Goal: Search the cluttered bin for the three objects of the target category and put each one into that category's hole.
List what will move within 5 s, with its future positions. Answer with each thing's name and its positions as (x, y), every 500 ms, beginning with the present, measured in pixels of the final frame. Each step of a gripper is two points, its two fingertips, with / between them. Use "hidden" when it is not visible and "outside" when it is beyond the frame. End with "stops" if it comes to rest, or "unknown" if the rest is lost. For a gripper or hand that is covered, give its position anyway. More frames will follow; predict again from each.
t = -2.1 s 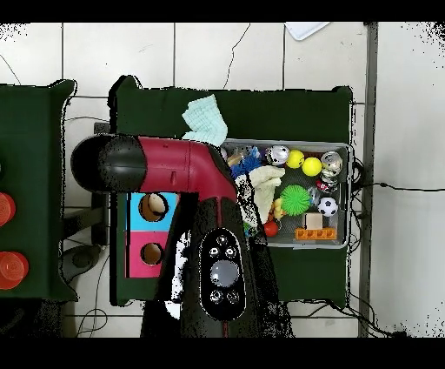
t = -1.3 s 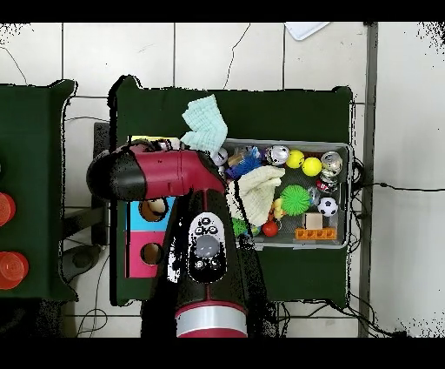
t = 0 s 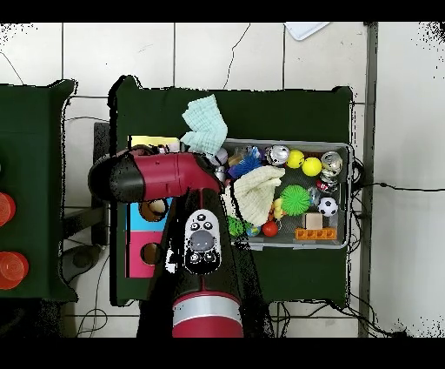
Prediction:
gripper: (155, 149)/(155, 149) (153, 151)/(153, 151) (154, 154)/(154, 154) (156, 157)/(156, 157) (155, 154)/(155, 154) (155, 154)/(155, 154) (153, 161)/(153, 161) (150, 159)/(150, 159) (149, 160)/(149, 160) (147, 162)/(147, 162) (147, 165)/(147, 165)

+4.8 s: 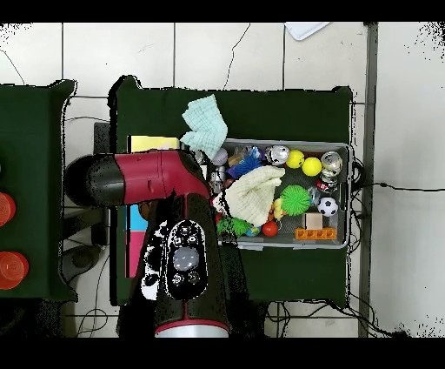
gripper: (147, 163)/(147, 163) (149, 166)/(149, 166) (157, 167)/(157, 167) (160, 167)/(160, 167) (162, 167)/(162, 167) (162, 167)/(162, 167) (162, 167)/(162, 167) (162, 167)/(162, 167) (161, 167)/(161, 167) stops

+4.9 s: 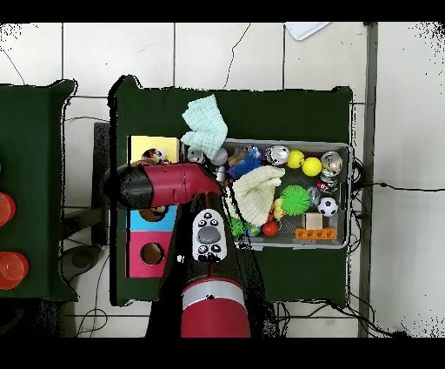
gripper: (159, 165)/(159, 165) (158, 164)/(158, 164) (155, 161)/(155, 161) (153, 152)/(153, 152) (153, 151)/(153, 151) (154, 152)/(154, 152) (154, 160)/(154, 160) (153, 161)/(153, 161) (152, 161)/(152, 161) (151, 162)/(151, 162) (147, 164)/(147, 164)

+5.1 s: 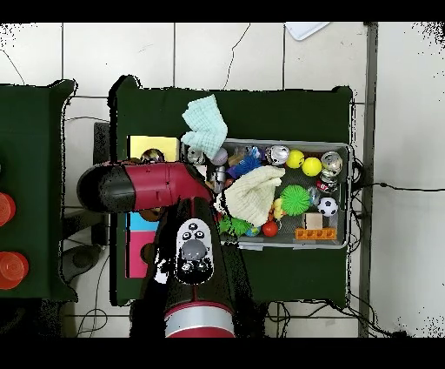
gripper: (146, 164)/(146, 164) (144, 164)/(144, 164) (147, 168)/(147, 168) (147, 168)/(147, 168) (147, 168)/(147, 168) (146, 167)/(146, 167) (147, 167)/(147, 167) (151, 164)/(151, 164) (153, 161)/(153, 161) stops

